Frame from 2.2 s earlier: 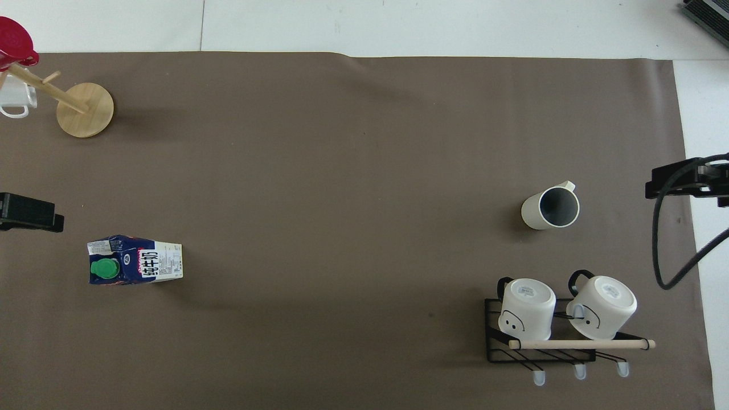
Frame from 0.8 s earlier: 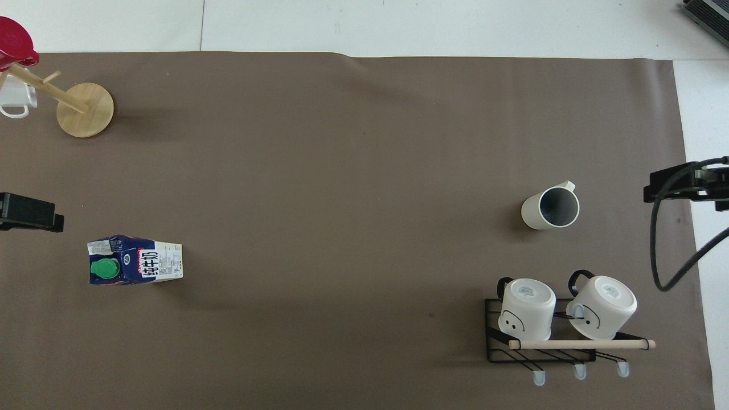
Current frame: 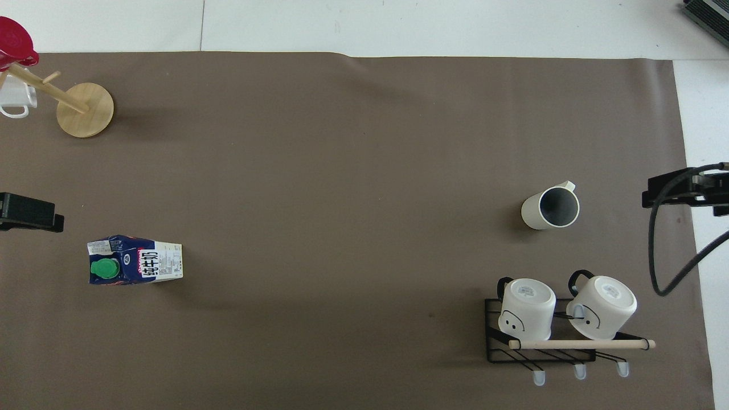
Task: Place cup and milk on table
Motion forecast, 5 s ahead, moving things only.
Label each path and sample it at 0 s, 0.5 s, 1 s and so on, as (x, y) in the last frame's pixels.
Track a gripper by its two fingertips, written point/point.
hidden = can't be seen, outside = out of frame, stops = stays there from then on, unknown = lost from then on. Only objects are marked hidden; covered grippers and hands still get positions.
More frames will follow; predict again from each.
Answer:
white cup with dark interior: (551, 208) (551, 208) (551, 208) (551, 208) (551, 208) (551, 208) (551, 208) (550, 204) (542, 191) (502, 192) (441, 205)
robot's left gripper: (54, 223)/outside (54, 223)/outside (54, 223)/outside (54, 223)/outside (54, 223)/outside (54, 223)/outside (54, 223)/outside (55, 223)/outside (57, 223)/outside (67, 222)/outside (87, 221)/(25, 224)
robot's right gripper: (715, 207)/(648, 200) (713, 209)/(647, 201) (710, 212)/(644, 204) (648, 208)/(592, 203) (578, 204)/(531, 205) (559, 199)/(516, 202) (551, 204)/(511, 208) (533, 206)/(523, 207) (532, 189)/(530, 189) (485, 183)/(483, 182) (427, 192)/(425, 191)

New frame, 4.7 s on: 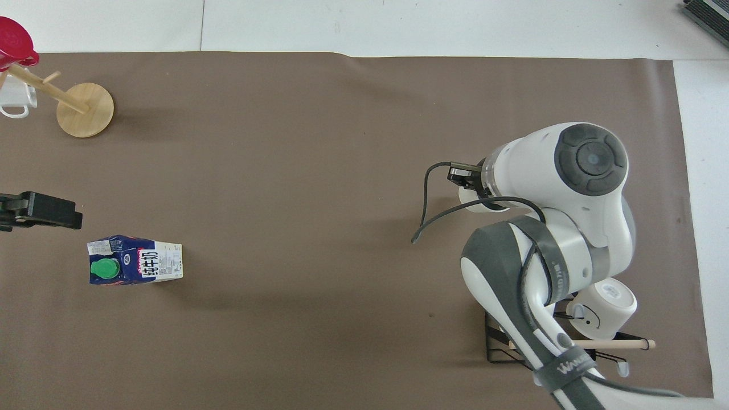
white cup with dark interior: (482, 195) (420, 210) hidden hidden hidden hidden (368, 237) stops
blue milk carton with green cap: (136, 260) (136, 260) (136, 260) (136, 260) (136, 260) (136, 260) (136, 260) (135, 260) (129, 255) (151, 251) (199, 241)
robot's left gripper: (74, 220)/(9, 223) (91, 223)/(30, 227) (105, 246)/(47, 249) (121, 251)/(67, 251) (127, 252)/(74, 250) (132, 256)/(82, 251) (137, 260)/(87, 255) (132, 259)/(98, 256) (125, 256)/(98, 253) (137, 247)/(109, 246) (198, 236)/(171, 237)
robot's right gripper: (467, 185)/(465, 184) (410, 201)/(408, 200) (370, 219)/(368, 218) (358, 226)/(356, 226) (355, 229)/(353, 228) (361, 233)/(343, 227) (411, 215)/(366, 199) (492, 204)/(440, 191) (598, 197)/(541, 185) (668, 199)/(608, 183) (720, 202)/(654, 182)

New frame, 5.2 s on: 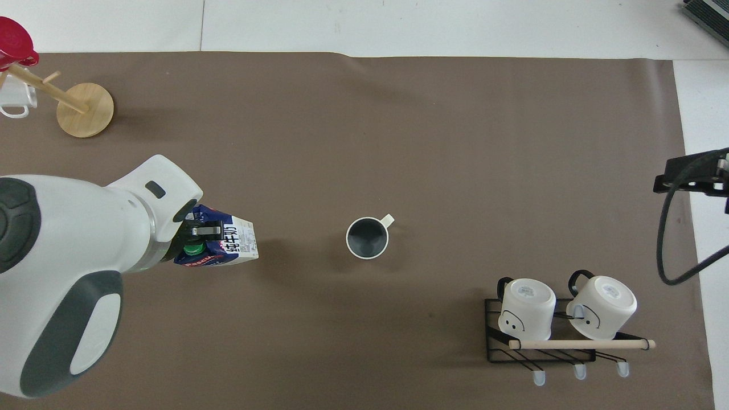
blue milk carton with green cap: (215, 237) (268, 240) (289, 233) (298, 233) stops
robot's left gripper: (210, 232)/(183, 234) (266, 233)/(240, 236) (286, 225)/(262, 228) (294, 226)/(270, 229) (299, 229)/(274, 231) (303, 229)/(270, 231) (310, 228)/(261, 231) (285, 233)/(229, 237) (165, 218)/(99, 215) (97, 213)/(27, 212) (69, 214)/outside
robot's right gripper: (727, 204)/(660, 184) (725, 207)/(658, 197) outside/(663, 196) outside/(662, 199) outside/(661, 201) (727, 213)/(658, 204) (726, 217)/(658, 207) stops

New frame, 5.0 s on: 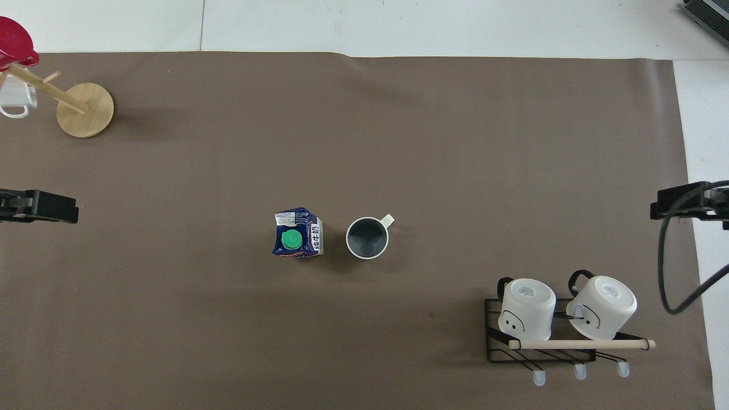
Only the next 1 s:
robot's left gripper: (69, 214)/outside (83, 215)/(16, 214) (85, 217)/(19, 216)

